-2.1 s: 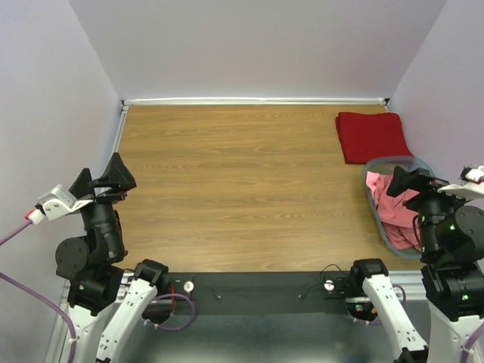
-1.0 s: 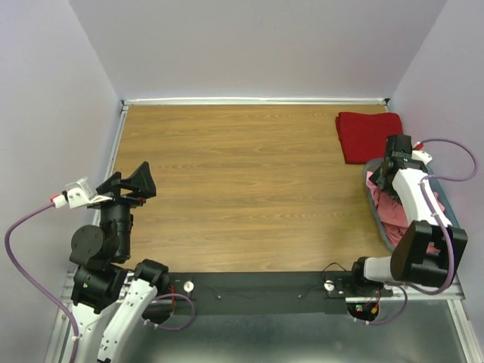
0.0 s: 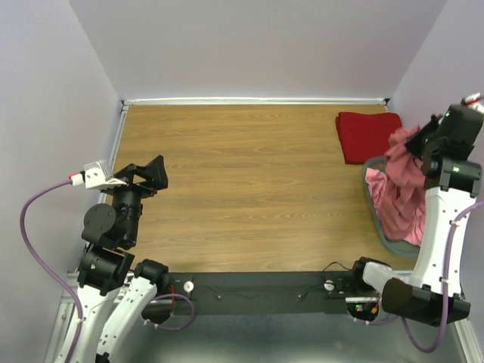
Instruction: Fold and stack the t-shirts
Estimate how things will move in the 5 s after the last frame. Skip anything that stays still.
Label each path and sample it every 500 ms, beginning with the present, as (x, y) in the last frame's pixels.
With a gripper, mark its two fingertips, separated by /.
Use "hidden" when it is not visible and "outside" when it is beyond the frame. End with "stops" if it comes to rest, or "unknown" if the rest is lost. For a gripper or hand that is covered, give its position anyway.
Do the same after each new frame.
salmon pink t-shirt: (407, 185) (281, 113) (222, 171) (237, 206) (237, 204) (235, 194) (223, 171) (223, 169) (223, 168) (226, 171) (231, 175)
robot's left gripper: (135, 163)/(160, 155) (140, 161)/(166, 154) (157, 162)/(182, 156) (185, 196)/(203, 188) (199, 210)/(211, 203) (197, 182)/(207, 176) (182, 144)/(201, 135) (176, 210)/(190, 198) (185, 208)/(190, 204) (170, 170)/(170, 170) (187, 164)/(188, 164)
robot's right gripper: (410, 138)/(410, 138) (282, 80)/(282, 80) (273, 134)/(282, 134) (293, 165)/(314, 165) (281, 203)/(298, 202) (272, 213)/(272, 213) (241, 167)/(241, 167) (241, 167)/(241, 167) (242, 170)/(242, 170) (254, 178)/(254, 178) (253, 179)/(261, 178)

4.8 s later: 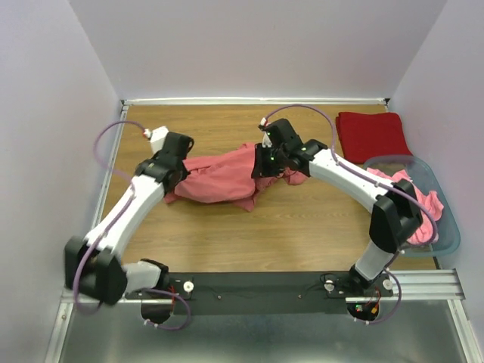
salmon pink t-shirt: (230, 175) (233, 175) (233, 175) (233, 175) (233, 175) (233, 175) (233, 175) (231, 175) (229, 174) (232, 163) (242, 165)
robot's left gripper: (176, 174)/(177, 173) (186, 144)/(206, 141) (183, 172)/(192, 167) (182, 185)/(191, 178) (183, 178)/(191, 172) (182, 179)/(189, 173) (184, 177)/(184, 177) (168, 158)/(168, 158) (160, 159)/(160, 159) (141, 143)/(141, 143) (128, 157)/(128, 157)
robot's right gripper: (252, 176)/(256, 176) (257, 180)/(272, 178) (272, 190)/(287, 188) (279, 193)/(294, 191) (280, 193)/(295, 191) (280, 193)/(295, 191) (280, 192)/(296, 190) (299, 182)/(313, 183) (288, 182)/(302, 184) (301, 165)/(301, 165) (295, 85)/(311, 84)

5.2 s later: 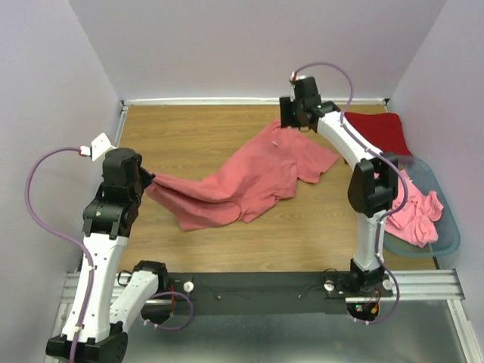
salmon pink t-shirt: (246, 180) (246, 180) (246, 180) (250, 181) (256, 183) stops
robot's right gripper: (282, 124)/(297, 123) (286, 183)/(298, 184) (280, 195)/(291, 196) (288, 191)/(288, 191) (317, 159)/(317, 159) (277, 160)/(289, 159) (309, 189)/(317, 190) (306, 182)/(313, 183) (309, 186)/(312, 187) stops

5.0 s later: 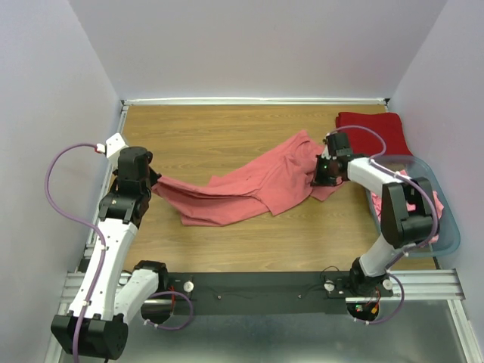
salmon pink t-shirt: (256, 185) (241, 123) (248, 93) (236, 130) (242, 183) (240, 187) (237, 178) (234, 180) (228, 181) (226, 184) (227, 187)
robot's left gripper: (147, 170)/(147, 170) (108, 73)/(108, 73) (69, 44)/(69, 44) (6, 74)/(6, 74) (132, 109)/(132, 109) (154, 129)/(154, 129) (150, 121)/(150, 121) (147, 126)/(147, 126) (138, 98)/(138, 98) (142, 114)/(142, 114) (141, 137)/(141, 137)
robot's right gripper: (312, 184)/(312, 184) (391, 43)/(391, 43) (449, 21)/(449, 21) outside (375, 63)/(375, 63) (331, 109)/(331, 109) (325, 107)/(325, 107) (323, 117)/(323, 117) (318, 140)/(318, 140) (314, 141)/(314, 141) (314, 149)/(314, 149)

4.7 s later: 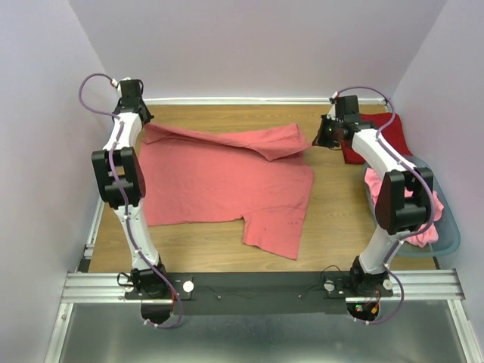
salmon pink t-shirt: (227, 186) (227, 187) (227, 188) (227, 188) (230, 190) (247, 205) stops
robot's left gripper: (142, 121)/(142, 121) (142, 143)/(142, 143) (136, 160)/(143, 152) (145, 169)/(158, 156) (182, 199)/(191, 190) (197, 220)/(207, 208) (146, 167)/(159, 152) (151, 150)/(163, 141) (156, 155)/(168, 146) (162, 157)/(172, 149) (163, 157)/(172, 150)
robot's right gripper: (314, 144)/(314, 144) (314, 153)/(314, 153) (309, 157)/(316, 159) (283, 170)/(288, 170) (287, 204)/(295, 205) (303, 215)/(318, 219) (328, 154)/(340, 158) (322, 140)/(330, 144) (314, 143)/(320, 147) (311, 145)/(316, 148) (311, 143)/(315, 145)

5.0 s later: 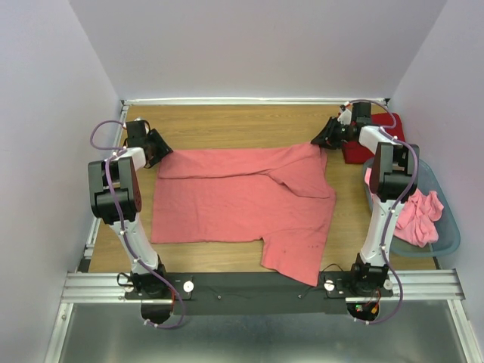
robot's left gripper: (163, 157)/(172, 150) (162, 156)/(171, 149) (158, 151)/(167, 144) (162, 157)/(171, 151) (164, 154)/(164, 154) (155, 155)/(155, 155) (151, 157)/(159, 152) (153, 167)/(163, 160) (159, 174)/(164, 169) (153, 166)/(153, 166) (152, 167)/(152, 167)
robot's right gripper: (311, 143)/(315, 145) (313, 143)/(313, 143) (313, 143)/(313, 143) (313, 143)/(313, 143) (313, 143)/(313, 143) (317, 148)/(317, 148) (316, 141)/(317, 141) (317, 145)/(323, 150) (315, 155)/(323, 160) (298, 165)/(307, 167) (283, 182)/(293, 180)

